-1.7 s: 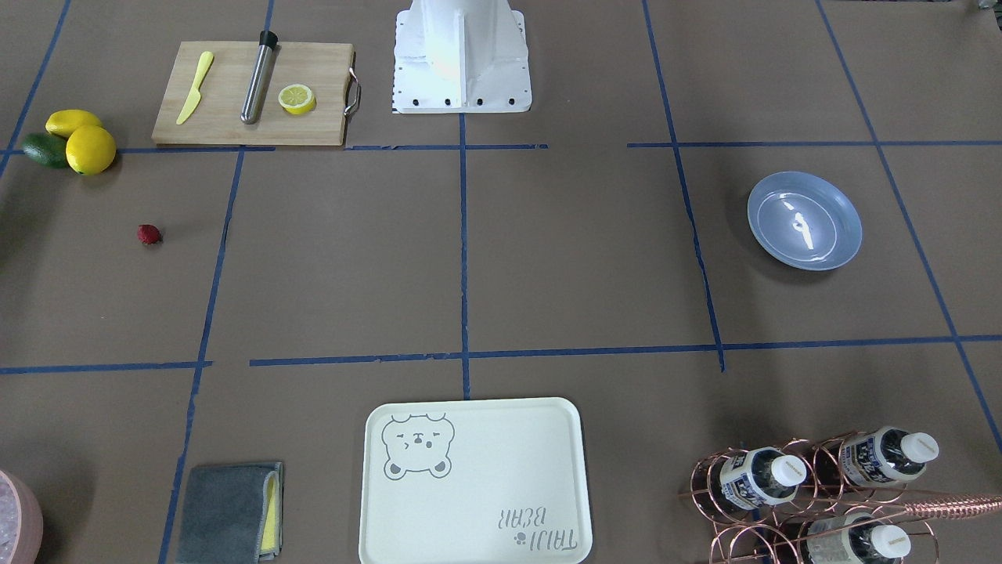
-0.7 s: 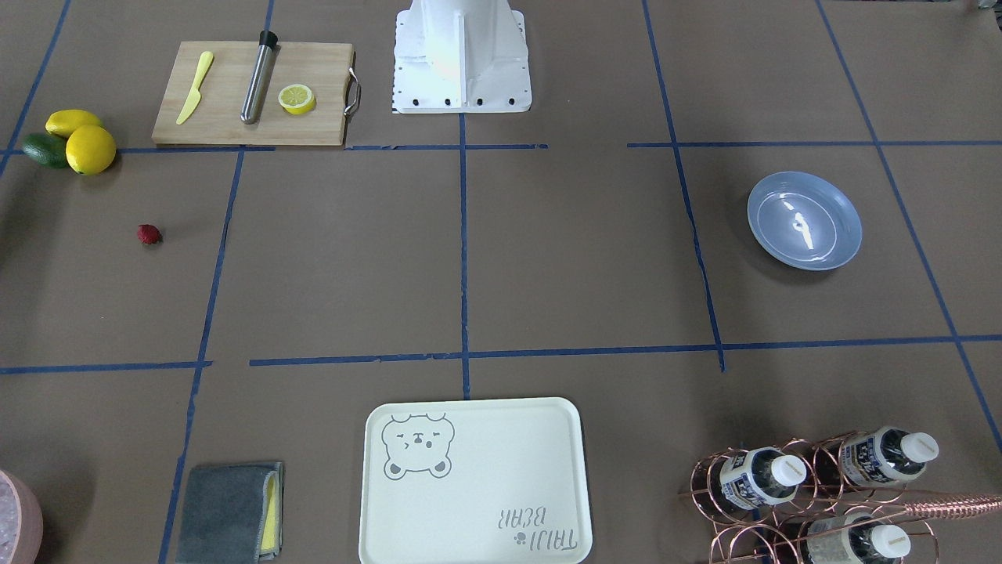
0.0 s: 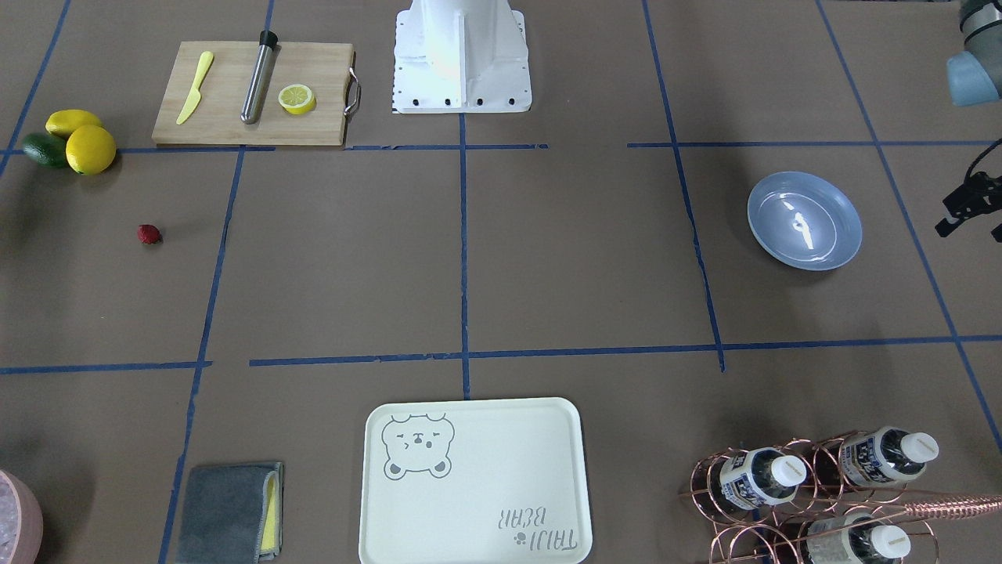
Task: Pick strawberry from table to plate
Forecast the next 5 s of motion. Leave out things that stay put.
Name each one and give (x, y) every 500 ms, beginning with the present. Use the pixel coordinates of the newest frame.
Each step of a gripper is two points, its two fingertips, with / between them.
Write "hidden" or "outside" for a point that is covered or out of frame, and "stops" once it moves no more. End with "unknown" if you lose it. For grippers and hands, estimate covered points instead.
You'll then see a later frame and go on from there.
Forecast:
blue plate: (805, 221) (805, 221) (805, 221) (805, 221) (805, 221) (805, 221) (795, 219) (787, 212) (735, 211) (590, 234) (487, 246)
robot's left gripper: (996, 239)/(943, 234) (950, 214)/(905, 210) (906, 215)/(865, 214) (880, 217)/(842, 218) (869, 221)/(840, 221) (861, 222)/(841, 222) (848, 221)/(844, 221) (843, 198)/(841, 198) (795, 225)/(793, 225) (626, 235)/(624, 236) (538, 223)/(536, 224)
robot's right gripper: outside outside outside outside outside outside outside outside outside (84, 281)/(27, 283) (127, 263)/(71, 265)

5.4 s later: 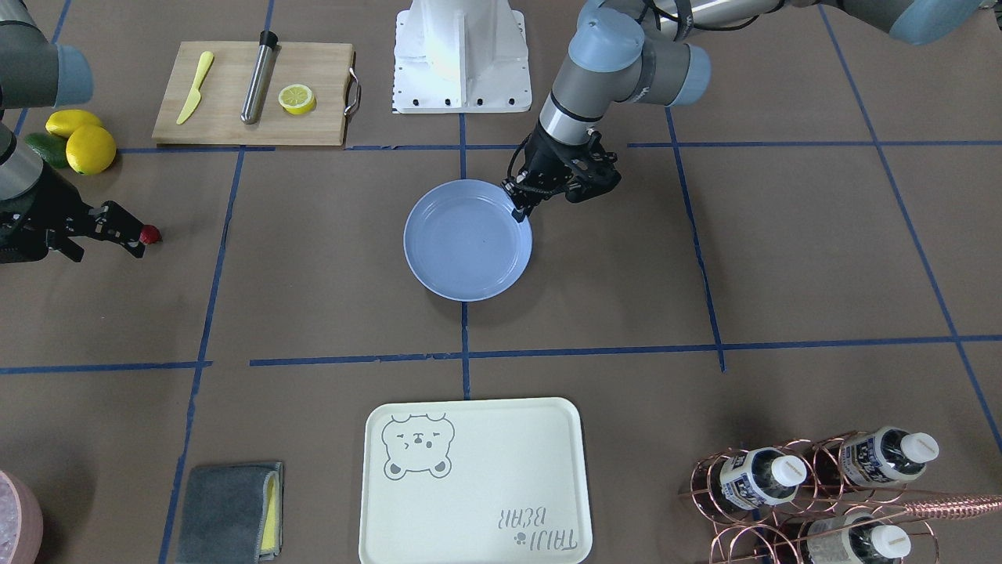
red strawberry: (149, 235) (149, 235) (149, 235) (149, 235) (149, 235) (150, 234) (154, 228) (159, 222) (238, 218) (342, 216) (421, 219)
robot's left gripper: (518, 216)/(516, 217) (510, 204)/(503, 205) (536, 198)/(495, 205) (566, 212)/(520, 219) (576, 219)/(529, 226) (577, 221)/(530, 228) (580, 223)/(533, 230) (607, 235)/(559, 241) (700, 261)/(646, 264) (812, 279)/(752, 279) (898, 281)/(832, 277)
robot's right gripper: (141, 252)/(85, 255) (151, 245)/(95, 248) (171, 244)/(116, 247) (175, 240)/(120, 242) (174, 233)/(122, 234) (164, 236)/(135, 237) (160, 237)/(141, 238) (169, 227)/(150, 229) (242, 222)/(221, 225) (384, 214)/(363, 216) (442, 225)/(422, 227)

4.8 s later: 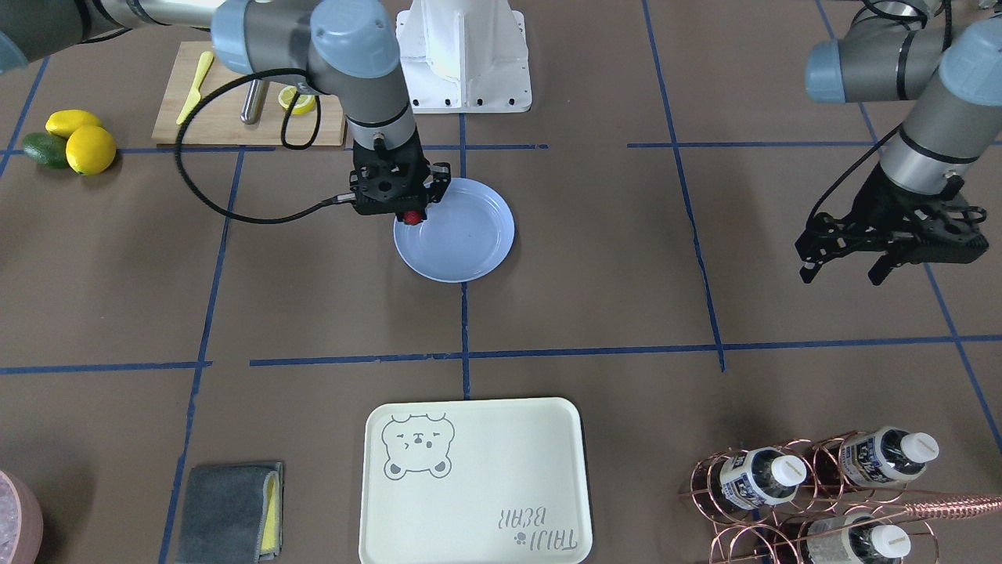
red strawberry: (412, 215) (437, 226) (451, 232) (455, 235) stops
robot's left gripper: (879, 281)/(814, 278) (928, 280)/(860, 276) (972, 279)/(901, 275) outside/(932, 269) outside/(938, 261) outside/(944, 249) outside/(951, 232) outside/(998, 215) outside outside outside
robot's right gripper: (429, 220)/(409, 222) (454, 233)/(435, 235) (459, 236)/(441, 238) (465, 238)/(446, 240) (483, 230)/(443, 234) (466, 221)/(408, 224) (306, 235)/(235, 244) (83, 245)/(2, 264) outside outside outside

